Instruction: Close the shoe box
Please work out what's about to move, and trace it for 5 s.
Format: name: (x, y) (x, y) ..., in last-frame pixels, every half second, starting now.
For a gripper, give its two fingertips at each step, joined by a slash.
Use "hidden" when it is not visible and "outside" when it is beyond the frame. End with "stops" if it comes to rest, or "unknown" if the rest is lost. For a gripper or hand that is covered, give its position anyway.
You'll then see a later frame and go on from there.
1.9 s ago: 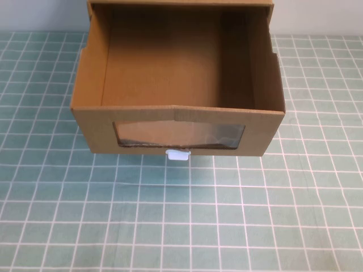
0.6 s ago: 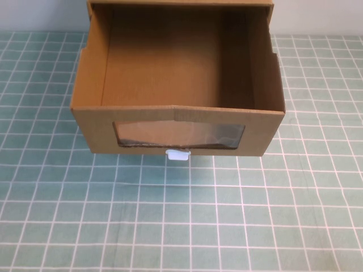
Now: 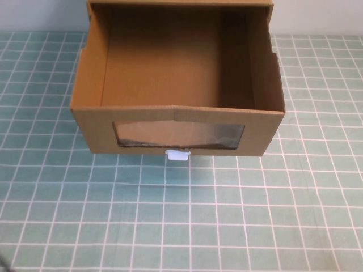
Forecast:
cardboard shoe box drawer with window: (178, 81) (178, 81) (178, 81) (178, 81) (178, 81) (178, 81) (178, 81) (181, 71) (181, 54) (180, 44) (180, 40)
left gripper: outside (25, 3)/(25, 12) (77, 1)/(76, 6) (108, 0)/(107, 2) (109, 0)/(108, 2) (109, 0)/(108, 2) (109, 0)/(108, 2) (120, 1)/(119, 7) (121, 1)/(119, 7) (114, 0)/(112, 4) outside
right gripper: outside outside outside outside outside (278, 169)/(280, 181) (191, 147)/(193, 161) (164, 82)/(166, 94) (167, 26)/(168, 39) (163, 13)/(164, 25) (165, 7)/(166, 19)

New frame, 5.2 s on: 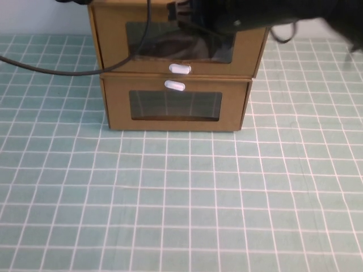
left gripper: outside (67, 0)/(66, 2) outside (1, 219)/(5, 224) (1, 221)/(6, 226) (2, 224)/(9, 228) (2, 226)/(10, 230) (2, 226)/(10, 230) outside outside outside
right gripper: (168, 6)/(170, 18) (281, 23)/(283, 36) outside outside outside outside outside outside outside outside outside

